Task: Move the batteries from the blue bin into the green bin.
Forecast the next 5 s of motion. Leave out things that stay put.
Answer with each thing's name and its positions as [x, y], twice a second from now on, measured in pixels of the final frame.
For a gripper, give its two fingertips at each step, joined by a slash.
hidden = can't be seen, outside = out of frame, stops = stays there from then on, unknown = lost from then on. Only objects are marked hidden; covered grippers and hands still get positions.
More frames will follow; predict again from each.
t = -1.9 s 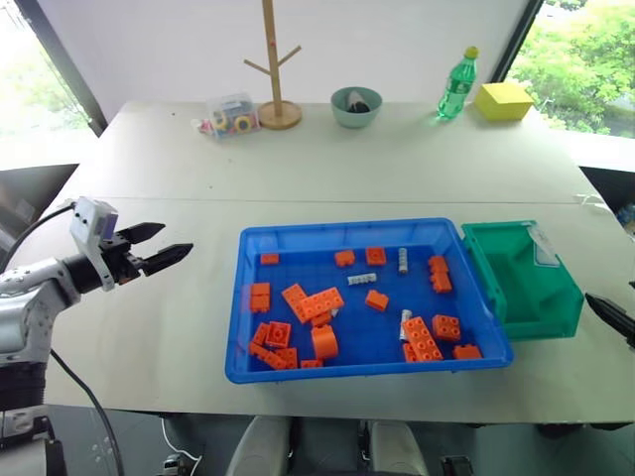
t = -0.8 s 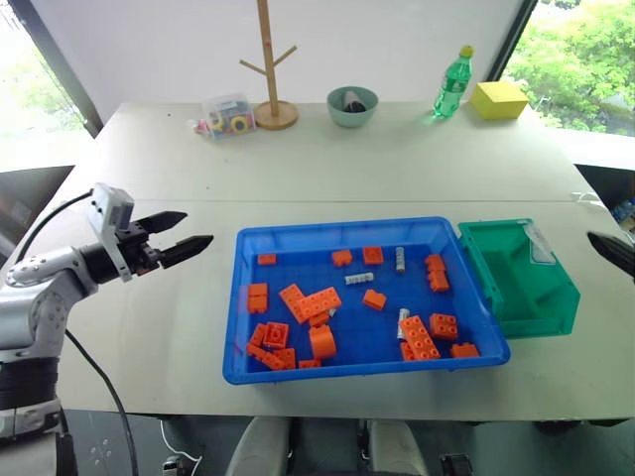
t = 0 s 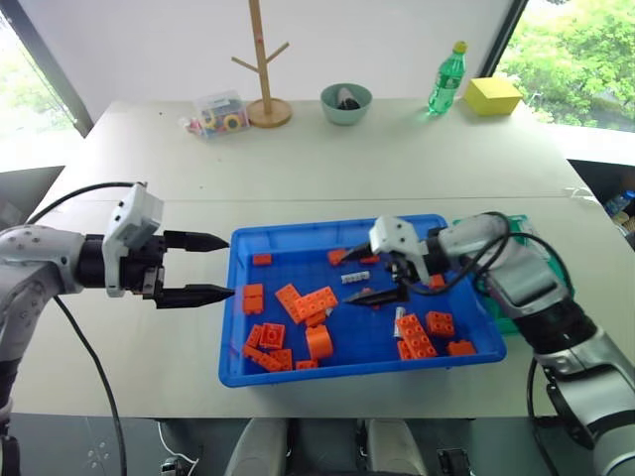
gray battery: [319, 305] [312, 304] [310, 303] [310, 303] [310, 303] [310, 303] [310, 303] [310, 303] [314, 296] [313, 283] [447, 230]
long flat orange brick: [316, 302] [309, 301] [307, 301] [306, 293] [302, 250] [294, 266] stops
left gripper: [229, 245]/[235, 292] [233, 245]/[238, 291] [229, 244]/[234, 292] [224, 260]/[227, 310] [226, 255]/[231, 302] [226, 253]/[233, 299] [230, 253]/[236, 300] [233, 252]/[239, 300] [235, 251]/[240, 299] [236, 248]/[241, 295] [244, 244]/[248, 291]
right gripper: [338, 260]/[342, 300] [302, 266]/[311, 306] [298, 280]/[309, 322] [297, 271]/[304, 308] [295, 233]/[294, 260] [295, 218]/[287, 255] [324, 256]/[314, 297] [322, 270]/[305, 304] [317, 285]/[309, 303] [312, 279]/[307, 287] [448, 227]/[442, 235]

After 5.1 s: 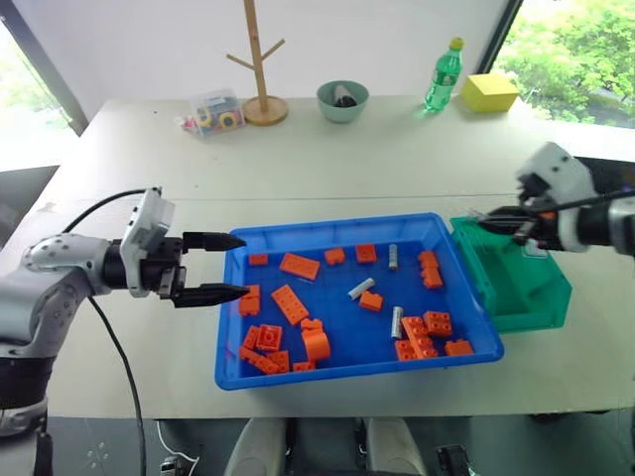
gray battery: [480, 217] [509, 282] [519, 286] hidden hidden hidden hidden hidden [522, 287] [524, 288] hidden
gray battery: [361, 289] [360, 288] [357, 288] [357, 288] [355, 285] [349, 281] [350, 281] [371, 277] [458, 245] [502, 253] [504, 261]
small orange brick: [370, 300] [369, 300] [367, 299] [367, 299] [369, 301] [374, 305] [375, 305] [376, 306] [378, 306] stops
left gripper: [246, 243]/[250, 290] [251, 236]/[255, 283] [253, 234]/[256, 282] [250, 238]/[255, 286] [250, 236]/[255, 284] [250, 229]/[255, 278] [249, 229]/[254, 277] [250, 228]/[255, 277] [255, 230]/[259, 278] [260, 228]/[264, 275] [260, 228]/[264, 275]
right gripper: [482, 215]/[476, 223] [501, 240]/[485, 256] [397, 208]/[393, 243] [362, 239]/[371, 273] [350, 253]/[362, 286] [349, 258]/[362, 290] [338, 266]/[347, 293] [361, 274]/[362, 284] [452, 240]/[449, 249] [499, 243]/[485, 255] [457, 267]/[442, 283]

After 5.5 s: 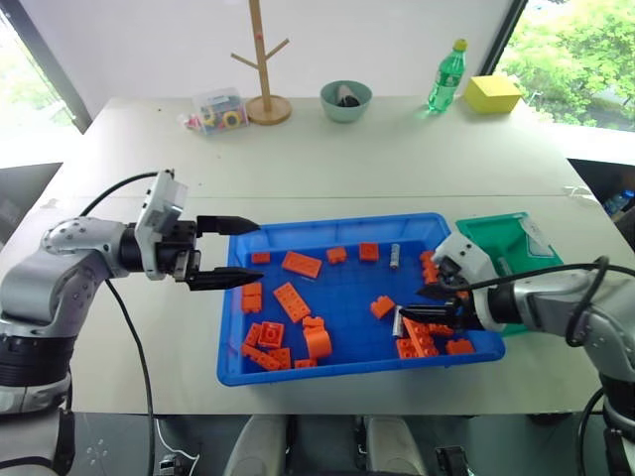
gray battery: [398, 320] [397, 321] [398, 321] [397, 320] [397, 320] [395, 319] [391, 317] [383, 309] [378, 308] [377, 307] [411, 279]
small orange brick: [382, 306] [381, 307] [383, 307] [381, 306] [381, 306] [379, 306] [375, 305] [375, 297] stops
left gripper: [261, 227]/[265, 275] [260, 227]/[264, 274] [260, 226]/[264, 273] [262, 224]/[266, 271] [262, 225]/[266, 272] [262, 224]/[267, 271] [262, 222]/[268, 270] [261, 220]/[267, 268] [262, 217]/[268, 265] stops
right gripper: [416, 292]/[398, 310] [402, 300]/[387, 320] [408, 292]/[397, 315] [415, 255]/[408, 285] [399, 270]/[400, 304] [386, 285]/[400, 315] [376, 299]/[399, 323] [389, 309]/[394, 319] [377, 298]/[393, 319] [364, 297]/[383, 317] [399, 270]/[410, 287]

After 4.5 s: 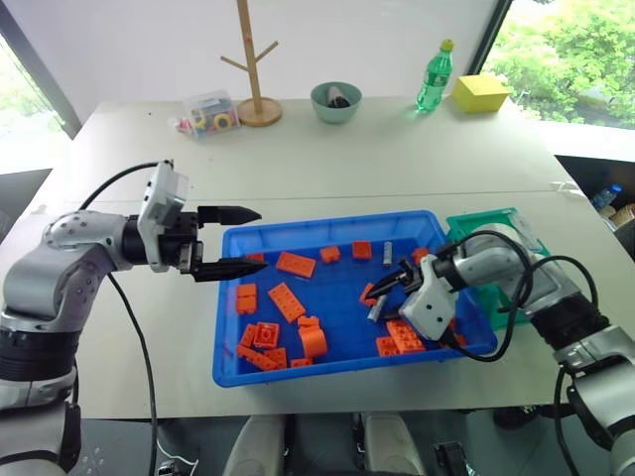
gray battery: [377, 307] [411, 279] [453, 243] [529, 231] [520, 283] hidden hidden hidden [520, 284] stops
gray battery: [388, 254] [393, 255] [399, 256] [401, 256] [396, 255] [398, 256] [394, 255] [401, 246] [447, 210] [498, 234] [514, 286]
left gripper: [262, 216]/[268, 264] [265, 214]/[270, 261] [268, 211]/[272, 258] [277, 206]/[280, 253] [277, 208]/[280, 254] [272, 211]/[275, 256] [273, 209]/[277, 254] [273, 207]/[279, 253] [273, 207]/[278, 255] [270, 213]/[274, 259] [264, 218]/[266, 265]
right gripper: [364, 297]/[383, 317] [399, 270]/[410, 287] [446, 237]/[447, 250] [530, 233]/[521, 244] [520, 226]/[486, 253] [425, 233]/[394, 246] [407, 237]/[381, 254] [404, 235]/[385, 248] [450, 204]/[437, 211] [511, 221]/[493, 237] [542, 258]/[512, 290]

